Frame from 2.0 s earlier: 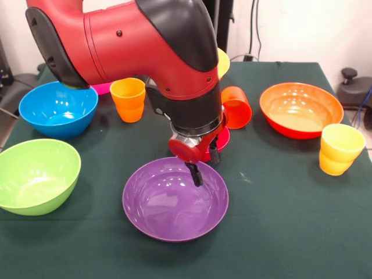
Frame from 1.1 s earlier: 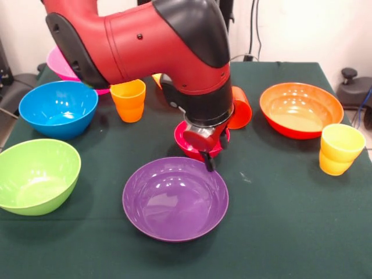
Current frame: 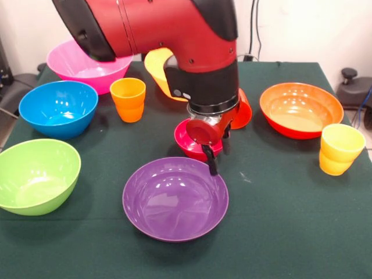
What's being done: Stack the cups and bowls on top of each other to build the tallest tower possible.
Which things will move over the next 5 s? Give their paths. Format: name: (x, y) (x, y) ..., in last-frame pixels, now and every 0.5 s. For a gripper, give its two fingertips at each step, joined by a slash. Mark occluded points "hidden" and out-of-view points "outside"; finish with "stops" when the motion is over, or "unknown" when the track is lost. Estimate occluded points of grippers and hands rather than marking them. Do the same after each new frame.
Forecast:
purple shallow bowl: (176, 199) (176, 199) (176, 199) (176, 199) (176, 199) (176, 199) (176, 199) (176, 200) (179, 198) (185, 198) (189, 207)
gripper: (228, 155)/(218, 170) (225, 158)/(215, 172) (229, 155)/(220, 169) (237, 154)/(230, 168) (219, 159)/(212, 173) (214, 166)/(206, 179) (215, 166)/(207, 178) (210, 167)/(201, 180) (206, 170)/(198, 183) (199, 172)/(191, 185) (195, 171)/(186, 184)

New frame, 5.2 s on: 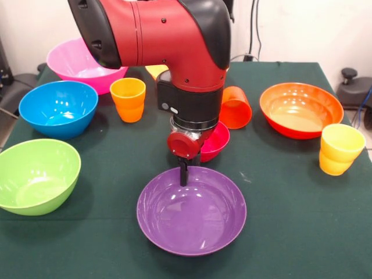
purple shallow bowl: (191, 211) (191, 211) (191, 211) (191, 210) (188, 209) (184, 211) (176, 211) (165, 203) (167, 192) (148, 165) (141, 136)
gripper: (196, 171)/(187, 183) (198, 170)/(189, 183) (199, 171)/(190, 183) (200, 171)/(191, 184) (198, 175)/(194, 181) (198, 181)/(197, 182) (195, 179)/(195, 179) (193, 169)/(193, 169) (193, 157)/(193, 157) (174, 135)/(174, 135) (167, 111)/(167, 111)

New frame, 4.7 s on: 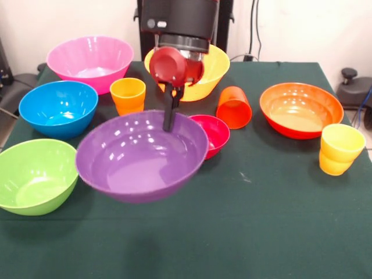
purple shallow bowl: (142, 156) (140, 128) (145, 114) (146, 108) (155, 107) (160, 100) (165, 95) (175, 92) (188, 94) (196, 95) (199, 95)
gripper: (171, 130)/(171, 130) (167, 109)/(167, 109) (174, 96)/(174, 96) (171, 91)/(171, 91) (179, 91)/(179, 91) (184, 85)/(184, 85) (188, 79)/(188, 79) (196, 77)/(196, 77) (209, 77)/(209, 77) (220, 80)/(220, 80) (217, 79)/(217, 79)

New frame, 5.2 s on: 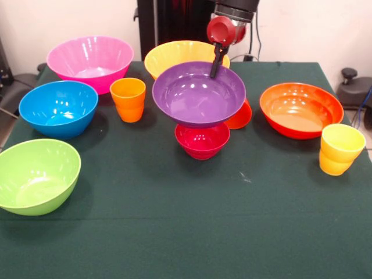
purple shallow bowl: (199, 94) (195, 99) (200, 103) (203, 105) (197, 104) (193, 105) (193, 106) (194, 107) stops
gripper: (215, 79)/(215, 79) (209, 83)/(209, 83) (214, 88)/(214, 88) (217, 90)/(217, 90) (209, 90)/(209, 90) (204, 91)/(204, 91) (203, 91)/(203, 91) (205, 92)/(205, 92) stops

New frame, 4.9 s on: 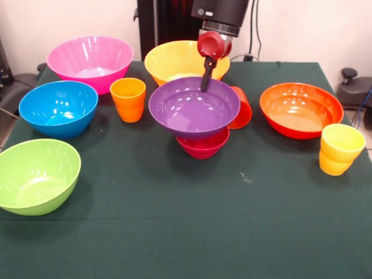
purple shallow bowl: (195, 108) (201, 109) (205, 110) (210, 113) (212, 115) (204, 115) (201, 114) (200, 113) stops
gripper: (205, 92)/(205, 92) (210, 94)/(210, 94) (213, 95)/(213, 95) (218, 96)/(218, 96) (215, 99)/(215, 99) (207, 99)/(207, 99) (206, 98)/(206, 98) (205, 98)/(205, 98) stops

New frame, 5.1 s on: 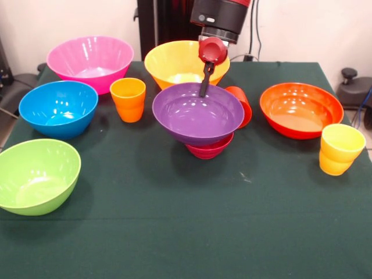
purple shallow bowl: (198, 114) (204, 114) (204, 114) (204, 115) (203, 115) (203, 119) (190, 119) (165, 127) (159, 129) stops
gripper: (204, 98)/(204, 98) (208, 98)/(208, 98) (207, 98)/(207, 98) (208, 97)/(207, 98) (209, 97)/(207, 98) (212, 94)/(209, 94) (213, 85)/(209, 84) (208, 82)/(203, 82) (208, 82)/(203, 83) (213, 84)/(208, 85) (220, 92)/(214, 94)

